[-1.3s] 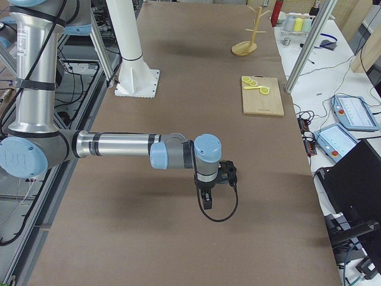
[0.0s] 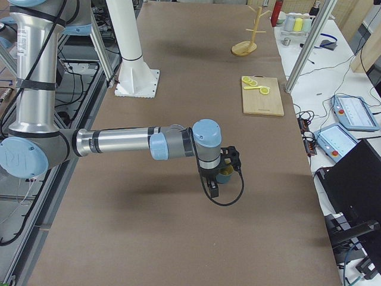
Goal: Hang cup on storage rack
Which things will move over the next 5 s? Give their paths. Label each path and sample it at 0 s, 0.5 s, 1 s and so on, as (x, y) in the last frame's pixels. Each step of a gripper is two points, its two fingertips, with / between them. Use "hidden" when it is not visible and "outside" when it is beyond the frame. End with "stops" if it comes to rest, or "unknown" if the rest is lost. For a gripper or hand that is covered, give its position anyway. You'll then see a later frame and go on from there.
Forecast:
teal cup with yellow interior: (223, 173) (223, 173) (223, 173) (223, 173) (223, 173) (223, 172) (223, 171) (228, 156) (232, 136) (232, 105) (223, 88)
robot's right gripper: (208, 175)/(213, 195) (217, 166)/(227, 184) (218, 169)/(226, 188) (221, 164)/(227, 183) (229, 164)/(233, 182) (229, 168)/(232, 184) (229, 173)/(231, 178) (233, 168)/(233, 168) (238, 139)/(238, 139) (235, 106)/(235, 107) (220, 88)/(220, 88)

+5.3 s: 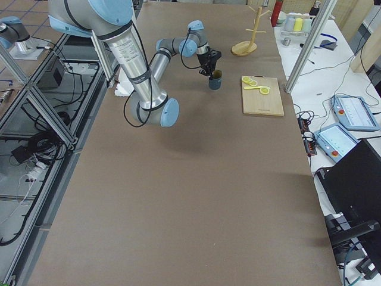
robot's left gripper: outside outside outside outside outside (226, 8)/(220, 12) (226, 22)/(220, 26) (222, 41)/(216, 45) (220, 60)/(214, 65) (219, 69)/(213, 73) (217, 71)/(210, 75)
robot's right gripper: (212, 81)/(212, 81) (208, 77)/(208, 77) (209, 75)/(207, 76) (216, 71)/(208, 77) (228, 79)/(221, 87) (240, 102)/(238, 112) (242, 123)/(245, 136) (233, 155)/(239, 172) (220, 175)/(226, 195) stops

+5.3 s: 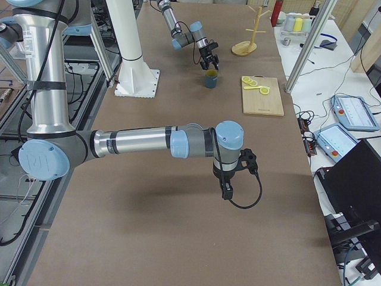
teal cup with yellow interior: (211, 79) (211, 79) (211, 79) (211, 79) (211, 79) (211, 79) (213, 77) (220, 72) (228, 65) (237, 55) (244, 46)
robot's left gripper: (217, 72)/(210, 76) (217, 73)/(211, 76) (217, 75)/(212, 77) (218, 76)/(213, 78) (217, 77)/(214, 79) (217, 77)/(215, 79) (216, 78)/(216, 78) (219, 76)/(219, 76) (227, 70)/(227, 70) (233, 63)/(233, 63) (237, 53)/(238, 53)
robot's right gripper: (219, 176)/(225, 196) (220, 176)/(226, 196) (220, 176)/(226, 196) (220, 176)/(226, 196) (220, 176)/(226, 196) (220, 176)/(226, 196) (220, 176)/(226, 196) (219, 176)/(225, 197) (218, 179)/(224, 200) (217, 182)/(222, 203) (212, 189)/(216, 210)

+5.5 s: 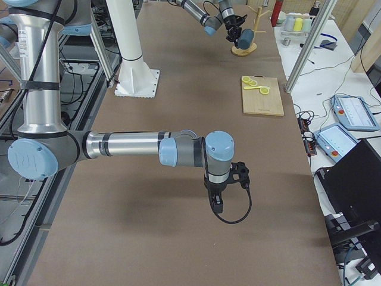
teal cup with yellow interior: (246, 39) (251, 29) (257, 22) (261, 19) (260, 19) (260, 20) stops
robot's left gripper: (237, 48)/(237, 48) (242, 39)/(243, 38) (251, 32)/(251, 31) (253, 29)/(254, 28) (253, 30)/(253, 29) (253, 30)/(253, 29) (252, 30)/(252, 29) (251, 30)/(252, 29) (247, 33)/(253, 25) (243, 33)/(252, 22) (235, 26)/(243, 15)

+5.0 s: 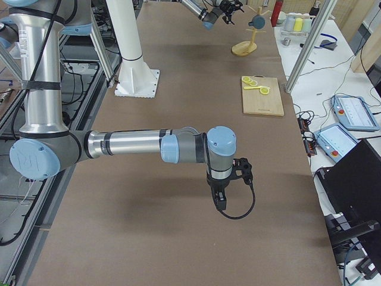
robot's left gripper: (234, 26)/(243, 15) (225, 24)/(230, 11) (226, 23)/(222, 15) (228, 20)/(221, 18) (234, 12)/(225, 16) (240, 2)/(231, 10) (237, 2)/(230, 9) outside/(231, 6) outside/(229, 3) outside/(222, 4) (219, 1)/(218, 5)

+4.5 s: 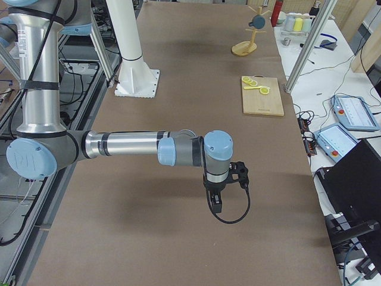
robot's left gripper: outside/(222, 4) (219, 1)/(218, 5) (218, 0)/(217, 5) outside/(214, 2) stops
robot's right gripper: (212, 189)/(215, 210) (211, 190)/(214, 212) (208, 192)/(211, 214) (204, 194)/(206, 216) (199, 196)/(200, 218) (197, 195)/(197, 217) stops

